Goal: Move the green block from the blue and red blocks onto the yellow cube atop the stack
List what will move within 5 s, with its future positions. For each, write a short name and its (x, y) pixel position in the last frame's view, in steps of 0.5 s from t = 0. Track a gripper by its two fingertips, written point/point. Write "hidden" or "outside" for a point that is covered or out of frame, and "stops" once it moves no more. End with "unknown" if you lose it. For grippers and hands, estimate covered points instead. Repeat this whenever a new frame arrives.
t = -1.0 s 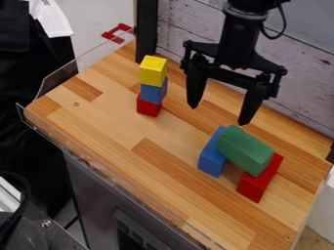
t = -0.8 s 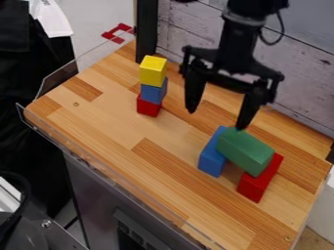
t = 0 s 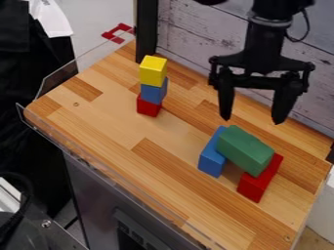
green rectangular block: (245, 150) (245, 150) (245, 150) (243, 146) (240, 141) (207, 79) (173, 49) (167, 50) (161, 51) (155, 51) (153, 54)
black robot gripper: (225, 120)/(278, 123) (233, 138)/(274, 134) (233, 154)/(271, 145) (227, 151)/(261, 142) (228, 146)/(255, 138) (191, 86)/(221, 76) (157, 57)/(185, 44) (152, 58)/(178, 44) (148, 59)/(170, 45) (143, 60)/(163, 46) (138, 62)/(163, 44)

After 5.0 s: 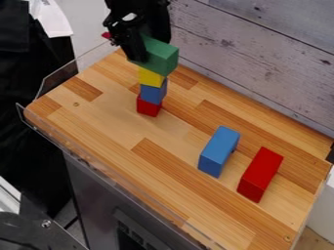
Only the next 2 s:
black robot gripper: (138, 62)/(163, 44) (130, 52)/(161, 34) (135, 59)/(176, 45) (158, 89)/(215, 87) (182, 103)/(234, 116)

